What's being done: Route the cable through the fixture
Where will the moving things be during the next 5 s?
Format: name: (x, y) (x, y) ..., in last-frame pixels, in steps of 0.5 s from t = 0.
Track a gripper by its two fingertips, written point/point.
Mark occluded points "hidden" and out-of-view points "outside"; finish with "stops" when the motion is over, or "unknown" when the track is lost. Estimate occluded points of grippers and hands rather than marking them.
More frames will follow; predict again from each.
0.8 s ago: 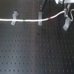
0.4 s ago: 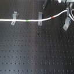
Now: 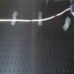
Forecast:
robot gripper: (71, 14)/(72, 14) (72, 15)/(73, 14) (73, 16)/(73, 15) (73, 16)/(73, 16) (73, 17)/(73, 17) (72, 18)/(73, 18) (70, 19)/(71, 19) (69, 19)/(70, 19) (68, 19)/(69, 19) (66, 19)/(67, 19) (65, 19)/(66, 19)

